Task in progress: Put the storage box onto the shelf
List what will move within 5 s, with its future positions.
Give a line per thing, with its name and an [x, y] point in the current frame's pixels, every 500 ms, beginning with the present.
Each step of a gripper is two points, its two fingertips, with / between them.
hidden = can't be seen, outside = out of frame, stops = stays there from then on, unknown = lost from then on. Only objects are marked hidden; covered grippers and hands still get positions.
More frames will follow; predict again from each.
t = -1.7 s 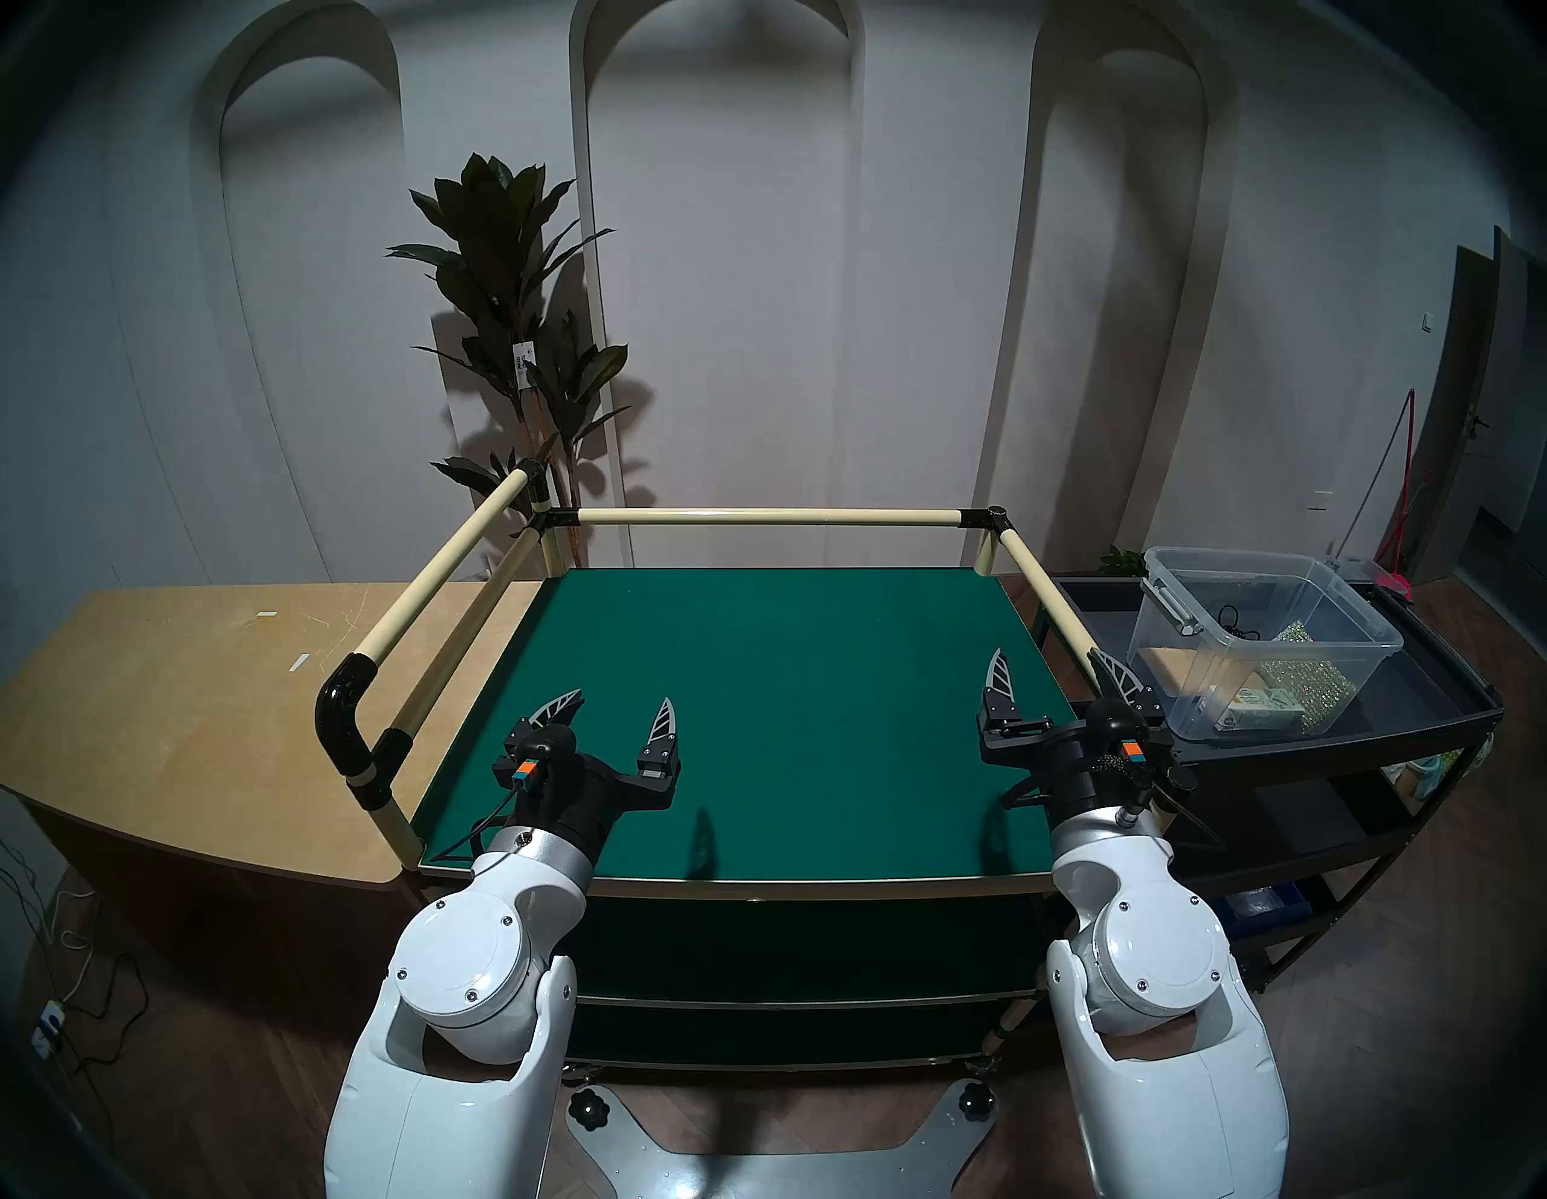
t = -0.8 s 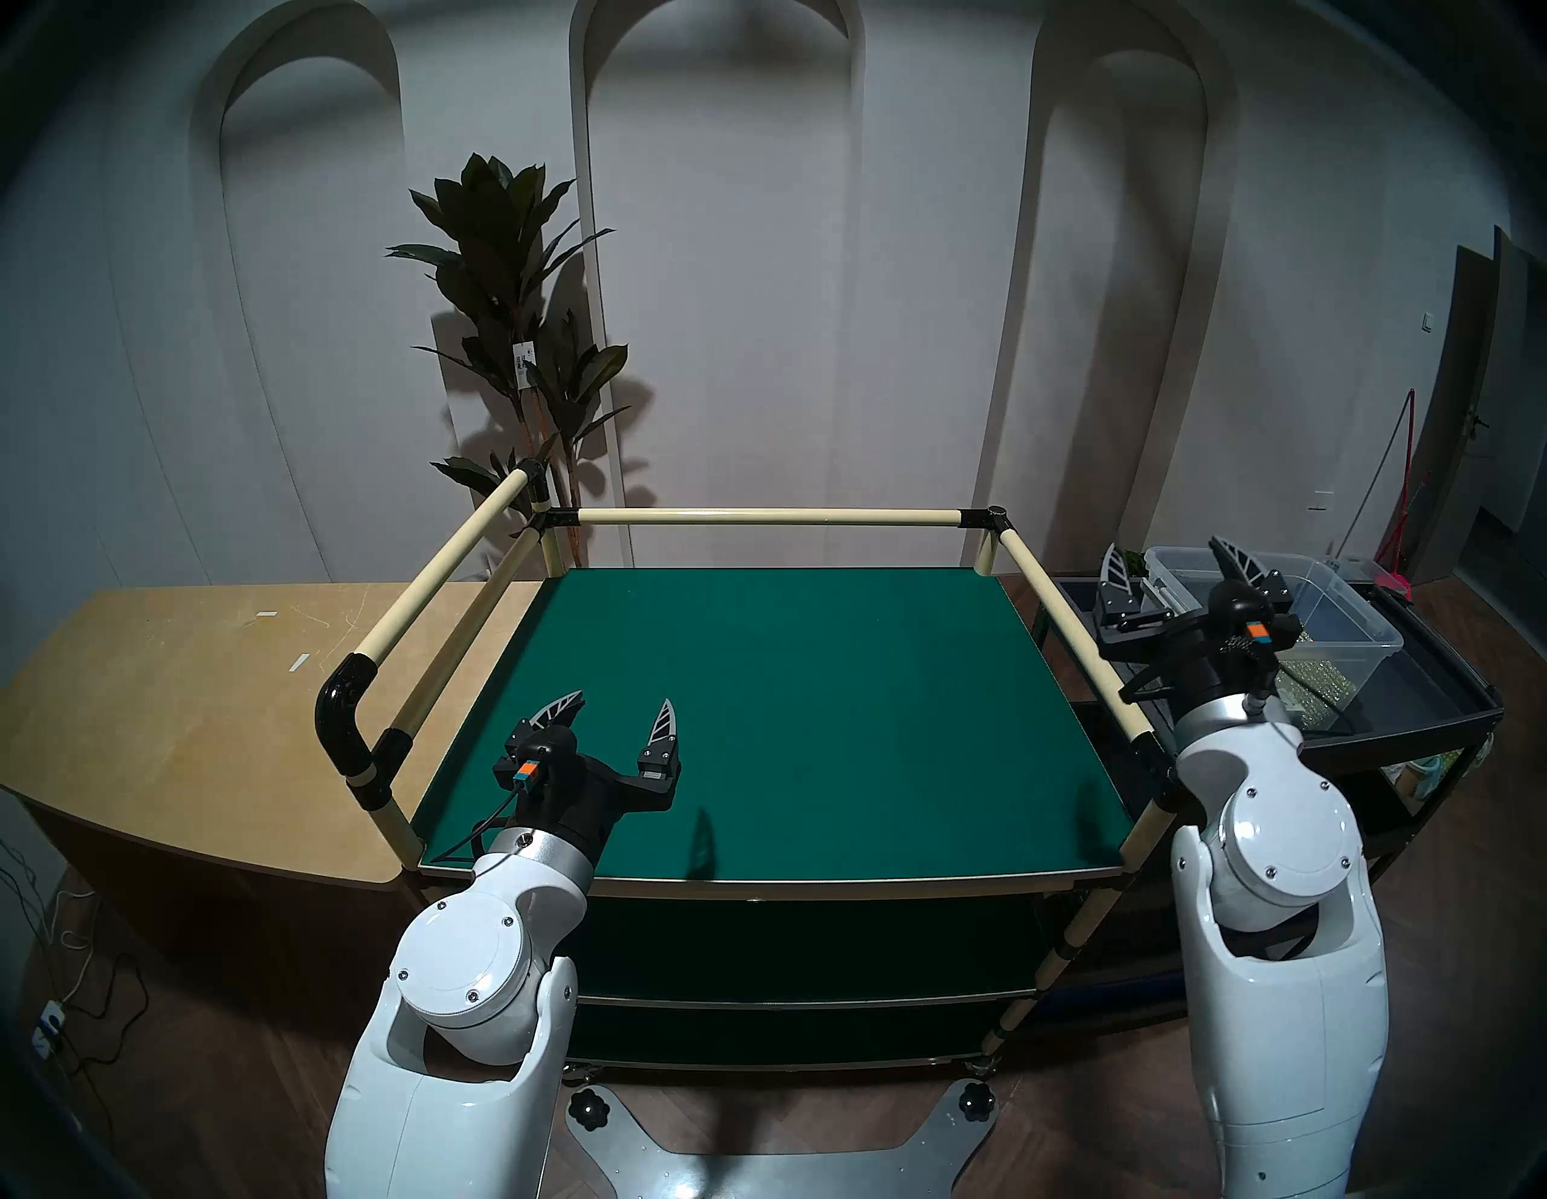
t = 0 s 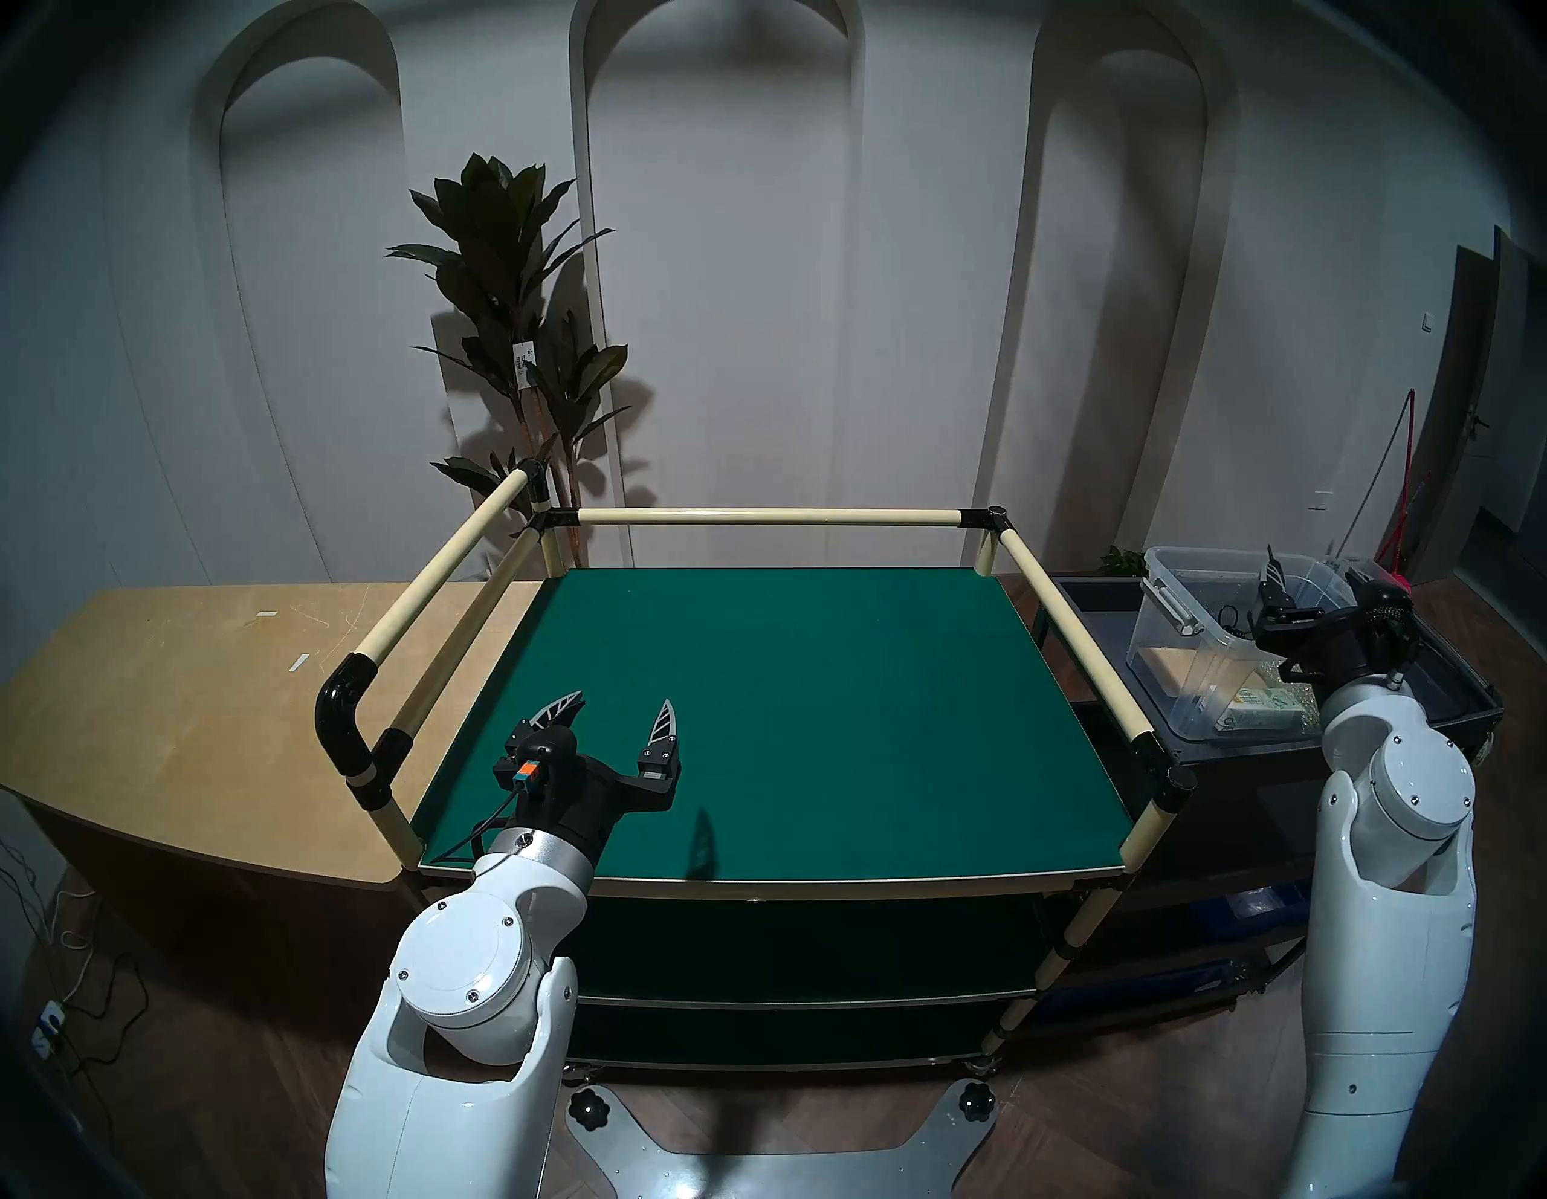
robot's right gripper: [1340, 562]/[1261, 555] [1322, 546]/[1252, 547] [1322, 514]/[1261, 520] [1333, 429]/[1275, 464] [1348, 434]/[1305, 489] [1348, 521]/[1329, 587] [1359, 532]/[1363, 606] [1328, 547]/[1346, 619] [1292, 593]/[1314, 660] [1282, 667]/[1311, 725] [1276, 664]/[1306, 719]

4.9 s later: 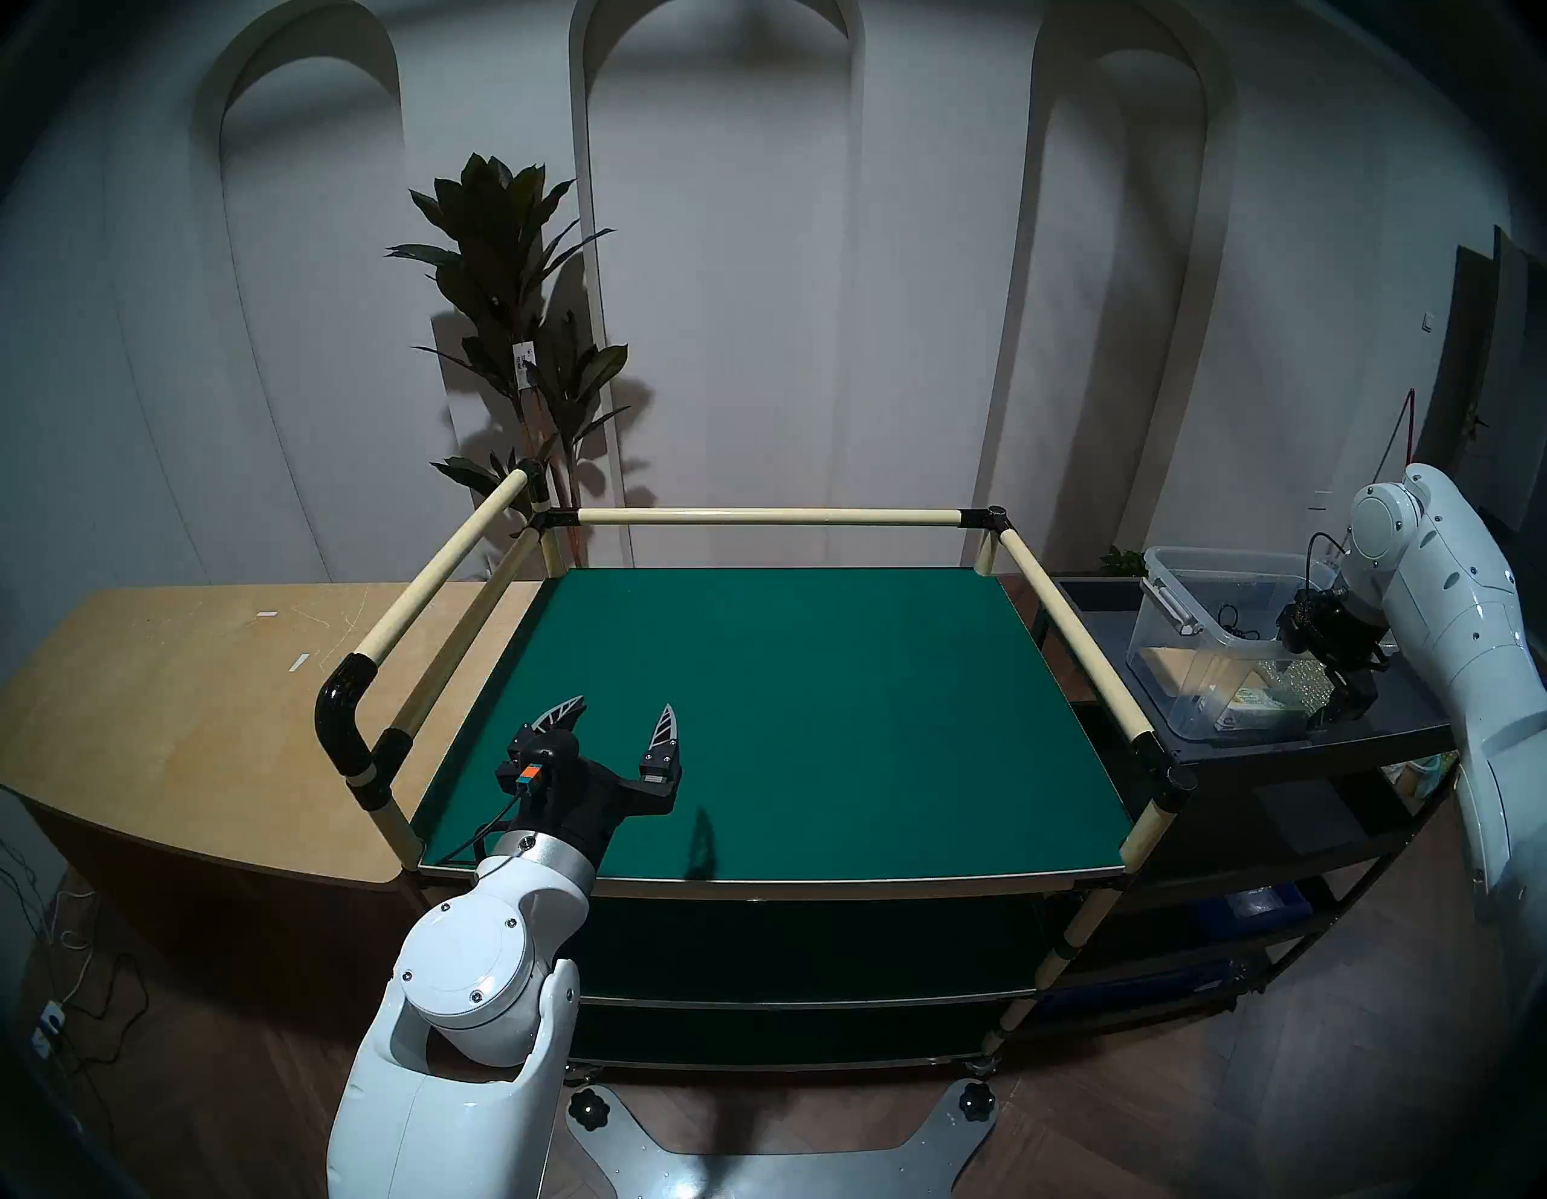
clear plastic storage box: [1259, 641] [1259, 635] [1259, 630] [1252, 594] [1243, 550] [1221, 513] [1153, 502] [1085, 491] [1024, 474] [960, 470] [923, 483]
robot's right gripper: [1277, 667]/[1307, 722] [1274, 662]/[1305, 713] [1273, 671]/[1284, 687] [1271, 649]/[1282, 664] [1290, 587]/[1301, 602] [1254, 538]/[1265, 553] [1160, 523]/[1173, 538] [1129, 517]/[1143, 530] [1077, 487]/[1092, 499] [1011, 480]/[1027, 491] [959, 494]/[974, 506]

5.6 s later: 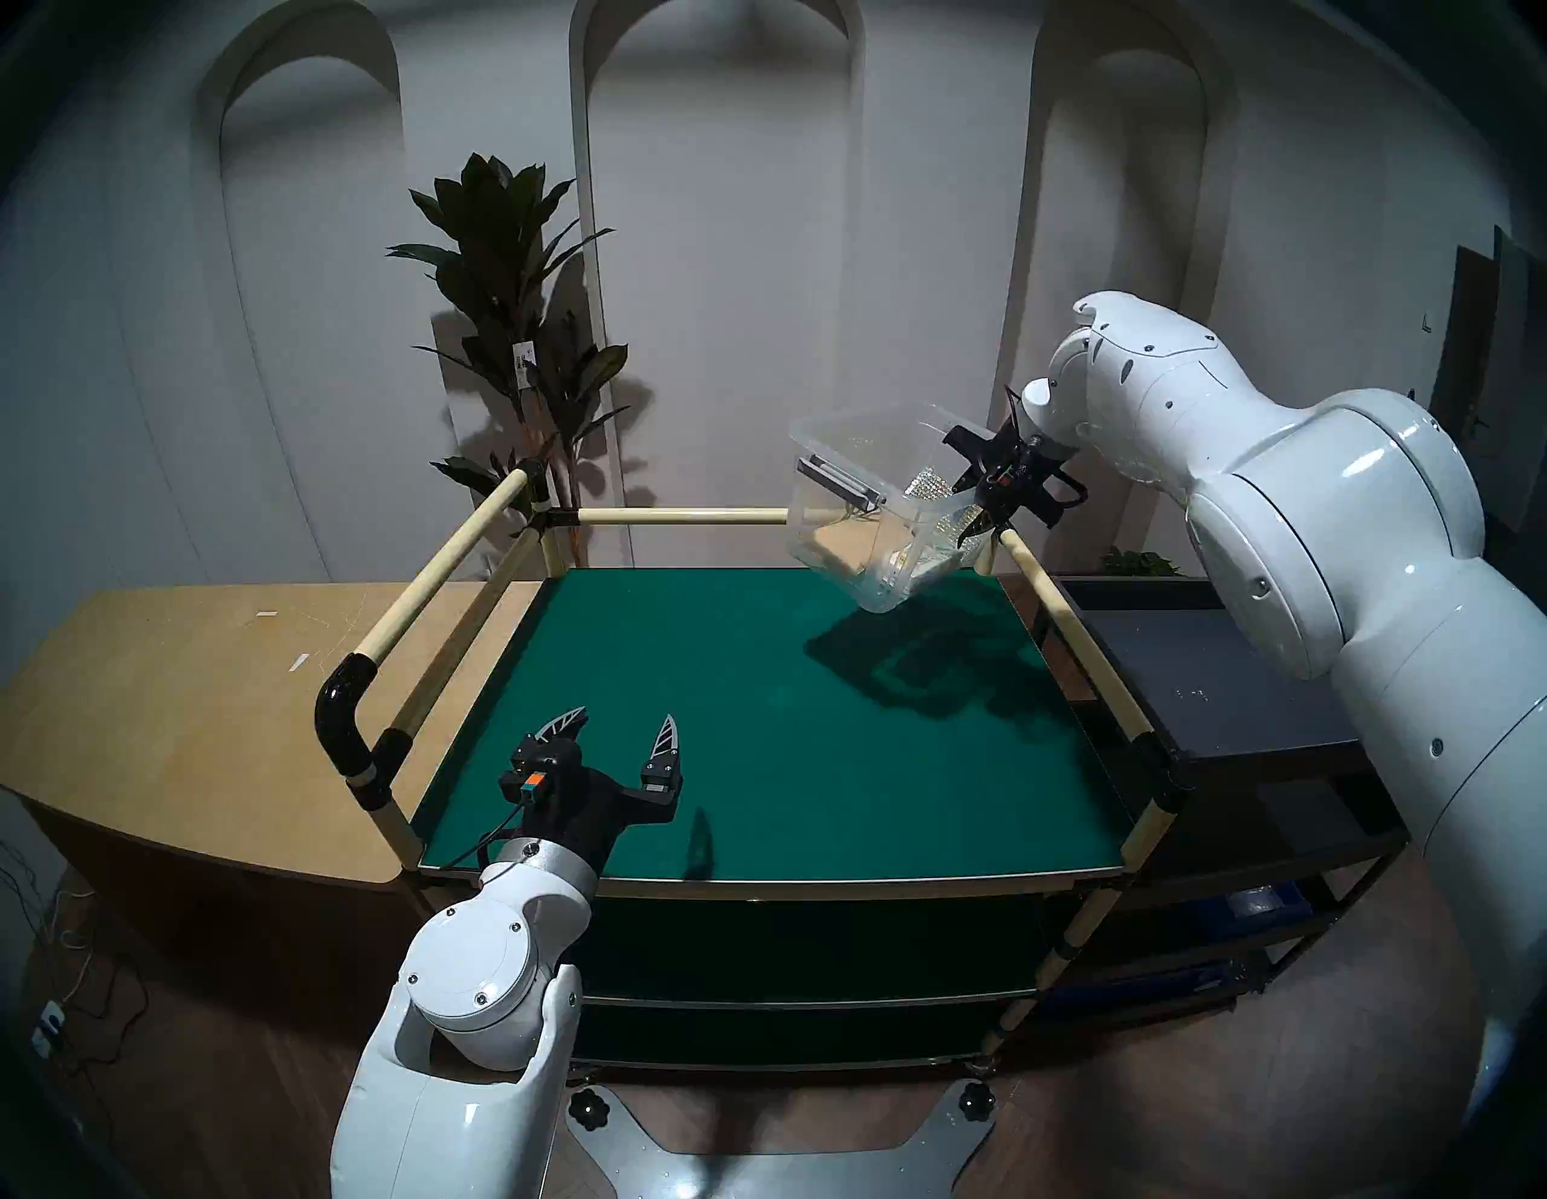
clear plastic storage box: [887, 503] [846, 512] [790, 539] [758, 571] [769, 586] [790, 597] [802, 617] [810, 630] stops
robot's right gripper: [941, 520]/[955, 532] [903, 533]/[917, 545] [848, 555]/[863, 567] [813, 588]/[828, 600] [800, 600]/[816, 611] [840, 610]/[855, 620] [861, 631]/[877, 640] [862, 640]/[878, 648] [861, 646]/[878, 653] stops

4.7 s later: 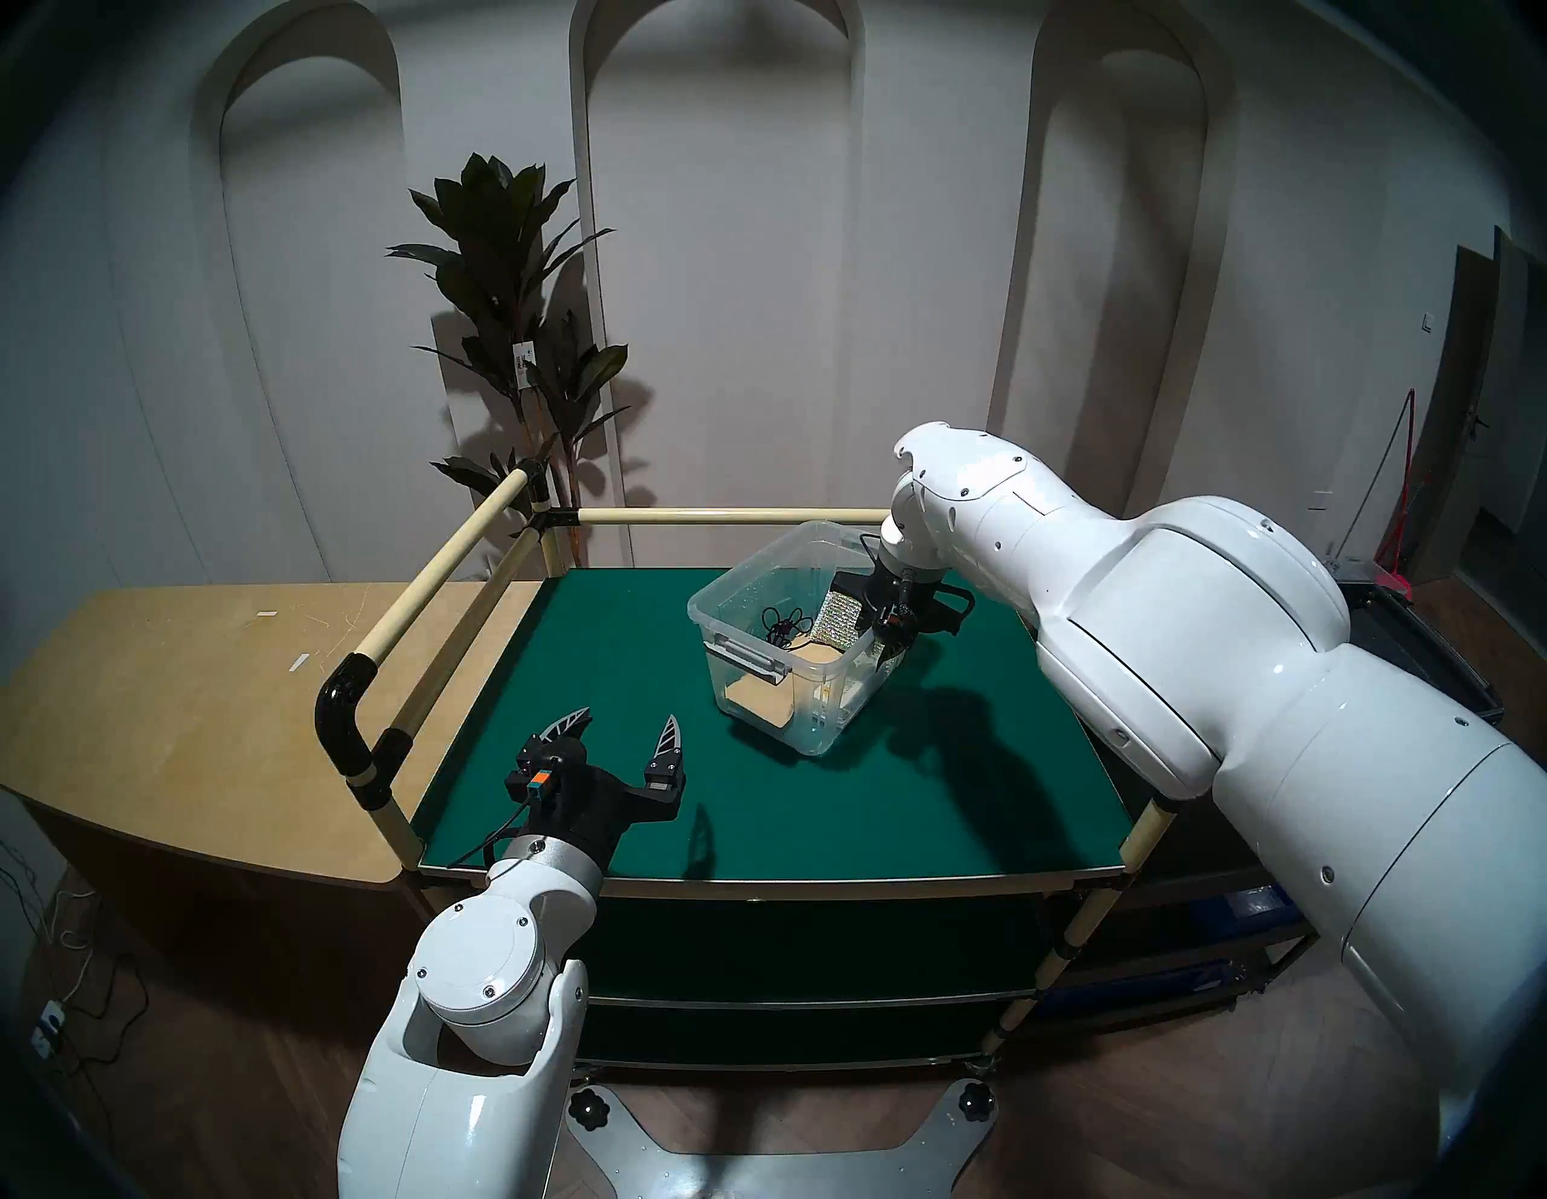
robot's right gripper: [858, 653]/[875, 659] [838, 645]/[898, 665] [845, 640]/[906, 659] [851, 598]/[912, 618] [863, 547]/[923, 572] [911, 483]/[968, 516] [958, 423]/[1005, 470] [956, 404]/[987, 464] [974, 393]/[988, 460] [1025, 399]/[1022, 466] [1013, 427]/[999, 491]

